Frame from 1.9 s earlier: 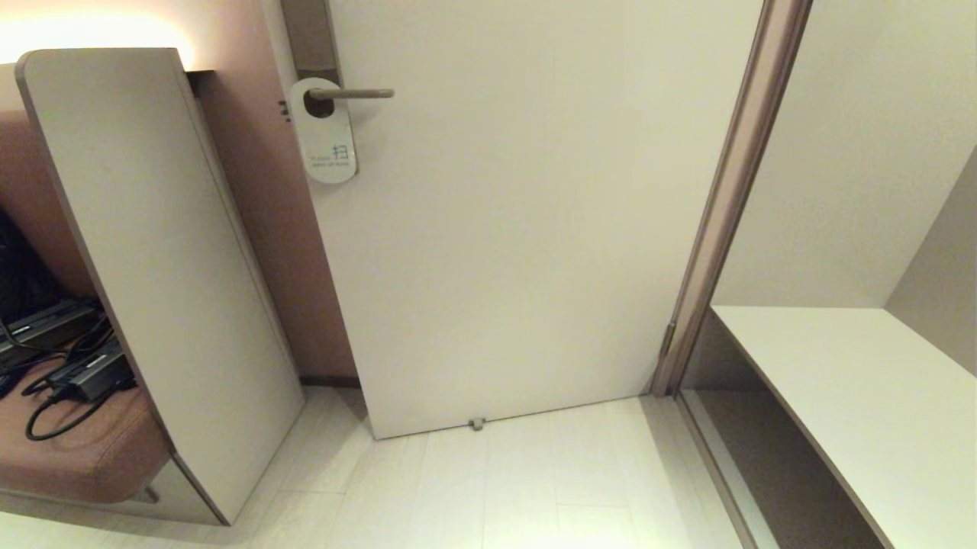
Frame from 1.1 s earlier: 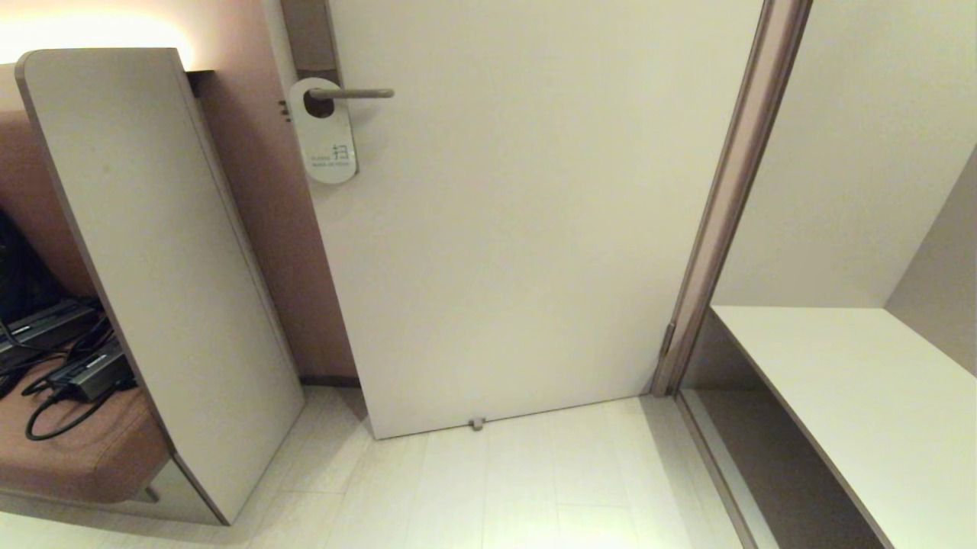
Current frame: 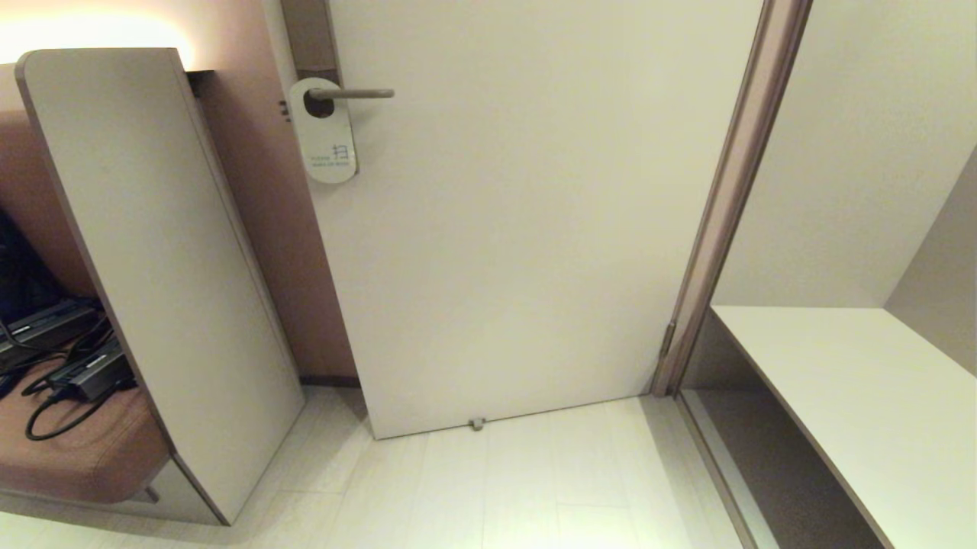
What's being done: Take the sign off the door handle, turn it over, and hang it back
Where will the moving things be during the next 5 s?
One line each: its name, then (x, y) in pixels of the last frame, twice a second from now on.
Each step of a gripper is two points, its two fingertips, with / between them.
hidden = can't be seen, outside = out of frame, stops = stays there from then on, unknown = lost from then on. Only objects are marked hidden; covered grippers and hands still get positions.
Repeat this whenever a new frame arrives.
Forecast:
white door hanger sign: (324, 131) (306, 137) (280, 148) (258, 156) (264, 158) (281, 158) (299, 157) (367, 156) (435, 156) (463, 155) (463, 154)

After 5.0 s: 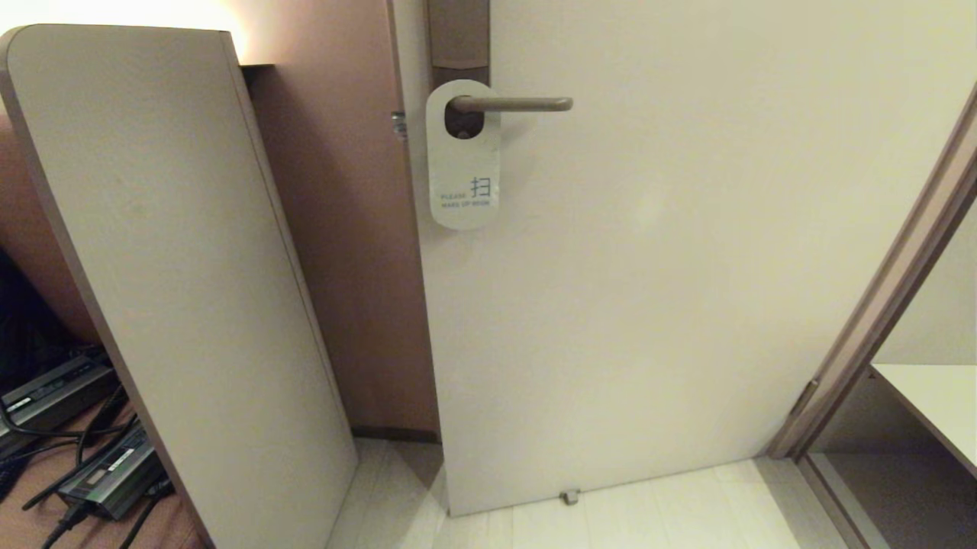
robot's left gripper: outside outside outside outside (34, 315)/(36, 315) (144, 261)/(145, 261) (230, 217)/(231, 217) (291, 187)/(291, 187) (332, 186)/(332, 186) (378, 184)/(378, 185) (393, 194)/(393, 195)

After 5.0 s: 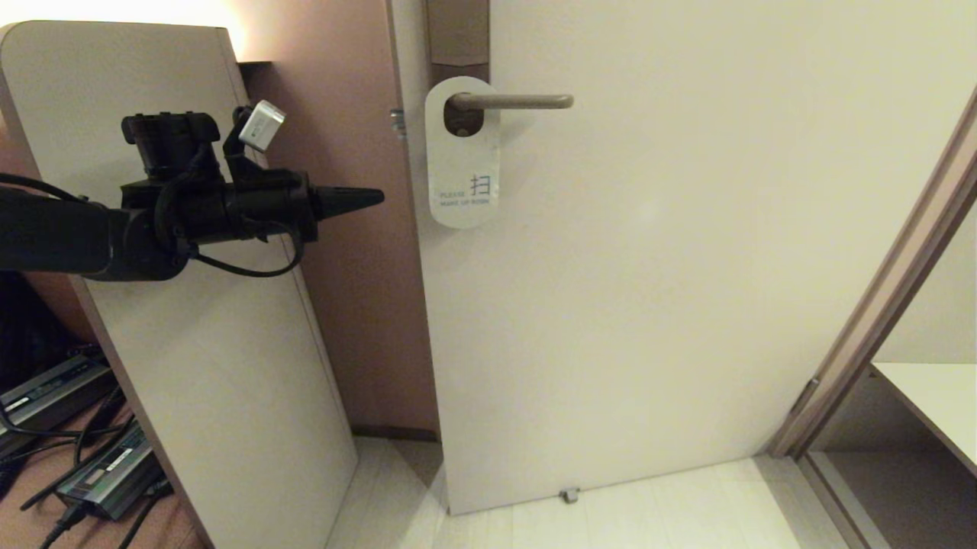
robot's left gripper: (393, 194)/(393, 195) (399, 196)/(400, 197) (402, 191)/(407, 200) (409, 181)/(419, 203) (425, 177)/(438, 206) (429, 182)/(444, 212) (432, 180)/(448, 210) (441, 178)/(458, 209) (452, 182)/(469, 213) (460, 182)/(477, 213) (468, 180)/(487, 213)

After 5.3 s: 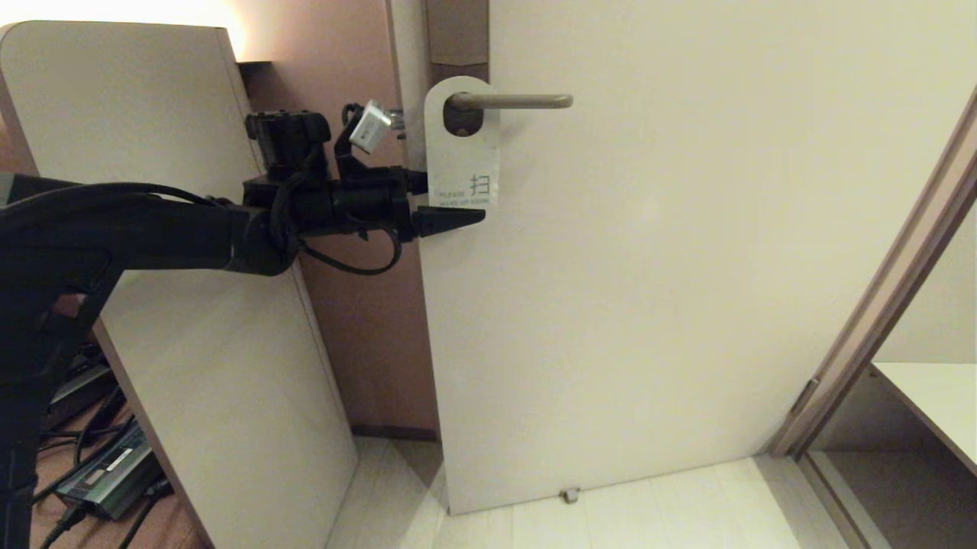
white door hanger sign: (463, 154) (463, 154) (463, 154) (463, 154) (464, 152) (467, 150) (470, 148) (479, 147) (488, 147) (497, 146) (504, 144)
robot's left gripper: (475, 178)/(494, 210) (475, 180)/(496, 212) (484, 176)/(505, 209) (489, 176)/(510, 209) (496, 186)/(502, 196) (498, 188)/(499, 189) (501, 181)/(502, 181) (507, 170)/(509, 171) (519, 181)/(520, 182) (534, 174)/(536, 175) (540, 168)/(542, 169)

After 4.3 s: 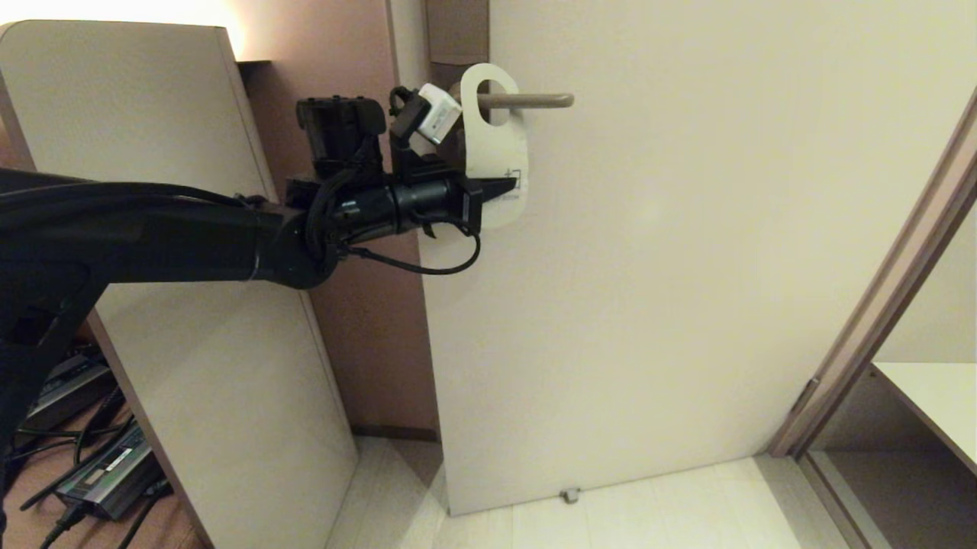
white door hanger sign: (495, 146) (502, 144) (509, 142) (517, 142) (526, 141) (532, 145) (538, 150) (529, 154) (534, 151) (542, 153) (550, 155)
robot's left gripper: (528, 175)/(530, 176) (538, 170)/(540, 171) (541, 164)/(543, 165) (543, 165)/(545, 166) (554, 165)/(557, 166) (556, 169)/(559, 170) (563, 170)/(565, 171) (554, 173)/(557, 173) (555, 168)/(557, 169) (566, 169)/(568, 170) (574, 174)/(577, 175)

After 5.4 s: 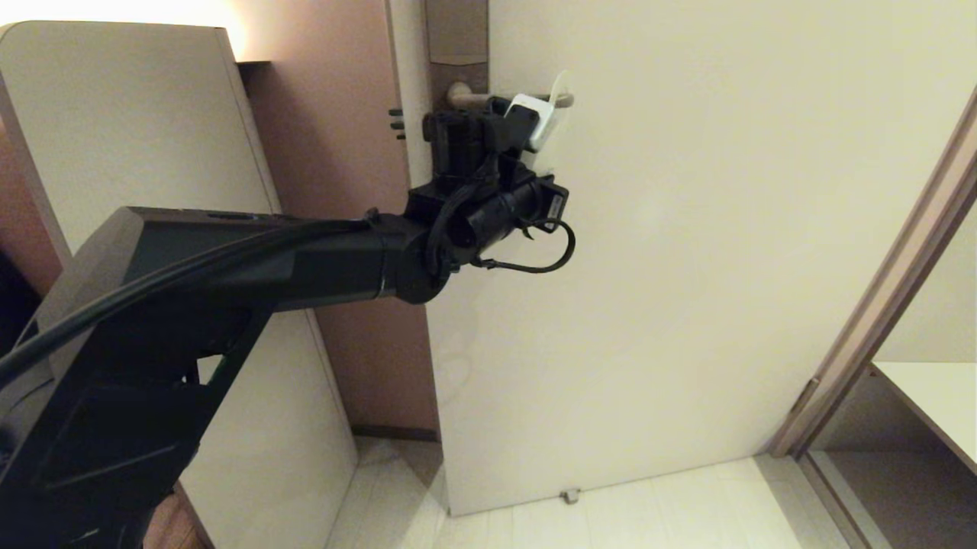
robot's left gripper: (565, 170)/(567, 171) (563, 165)/(565, 166) (552, 168)/(554, 168) (550, 167)/(552, 168) (564, 167)/(566, 168) (561, 174)/(563, 175) (554, 173)/(557, 174) (560, 169)/(562, 170) (577, 168)/(580, 169) (597, 171)/(599, 172) (595, 168)/(598, 169)

